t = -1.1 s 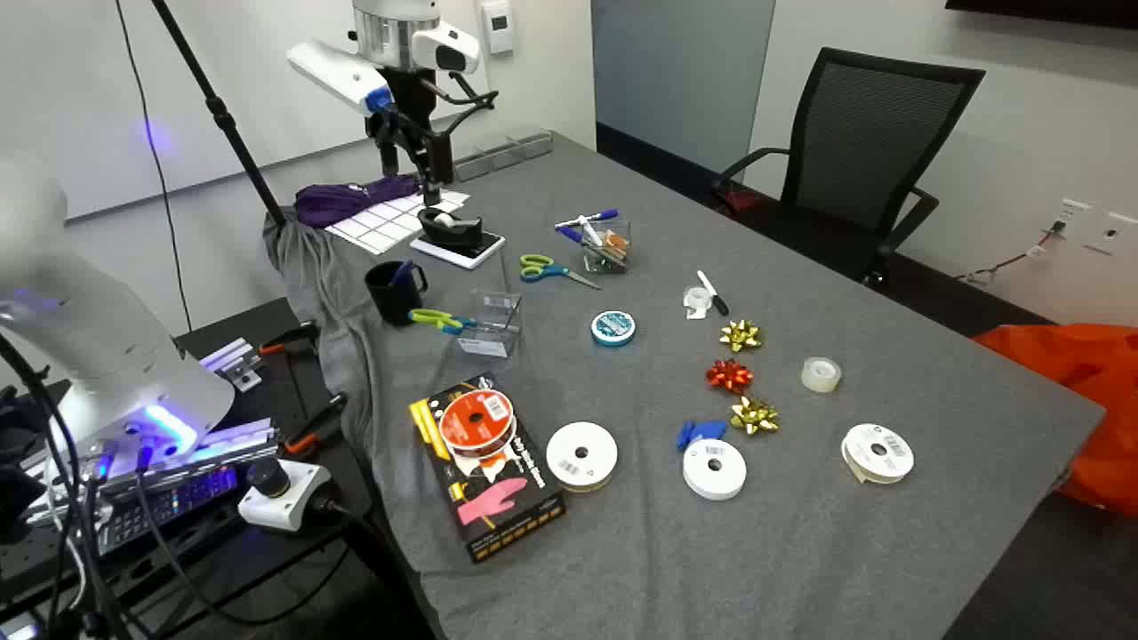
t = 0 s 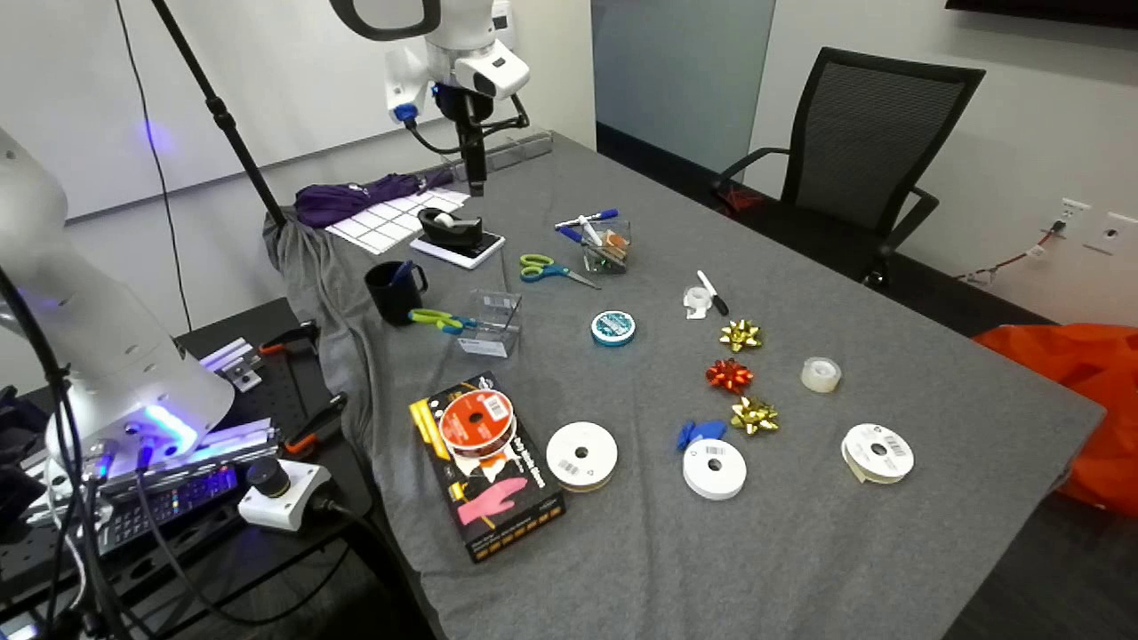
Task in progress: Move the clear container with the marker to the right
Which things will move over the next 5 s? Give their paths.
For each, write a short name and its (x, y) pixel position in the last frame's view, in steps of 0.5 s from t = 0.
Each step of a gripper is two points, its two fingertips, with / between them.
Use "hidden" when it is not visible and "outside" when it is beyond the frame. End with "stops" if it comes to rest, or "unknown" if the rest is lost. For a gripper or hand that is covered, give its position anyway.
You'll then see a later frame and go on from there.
gripper: (479, 194)/(471, 160) (527, 194)/(527, 161) (575, 218)/(578, 189) (588, 220)/(595, 193) (589, 221)/(594, 195) (590, 248)/(594, 223) (598, 255)/(603, 230) (605, 261)/(609, 243) (610, 255)/(611, 251) (612, 249)/(613, 248) (618, 250)/(618, 249)

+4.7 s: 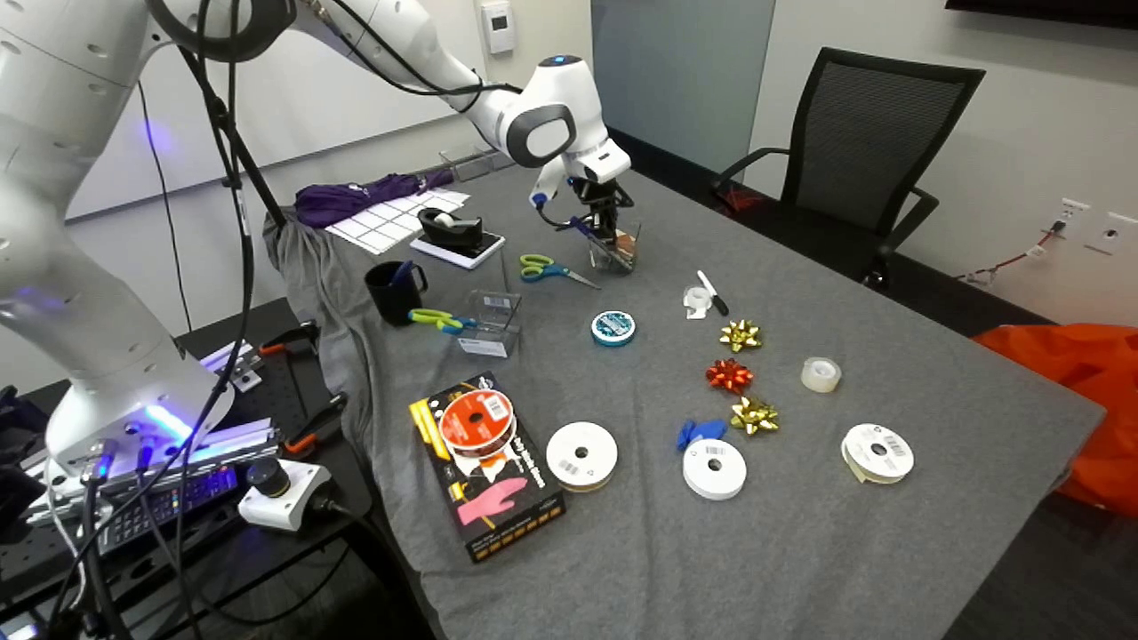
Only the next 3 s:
clear container with markers: (613, 247) (617, 251) (599, 260) (581, 287) (567, 318) (570, 343) (585, 370)
gripper: (614, 248)/(614, 246) (620, 253)/(620, 252) (605, 260)/(604, 258) (590, 292)/(589, 290) (585, 323)/(583, 321) (584, 347)/(582, 345) (595, 363)/(587, 357)

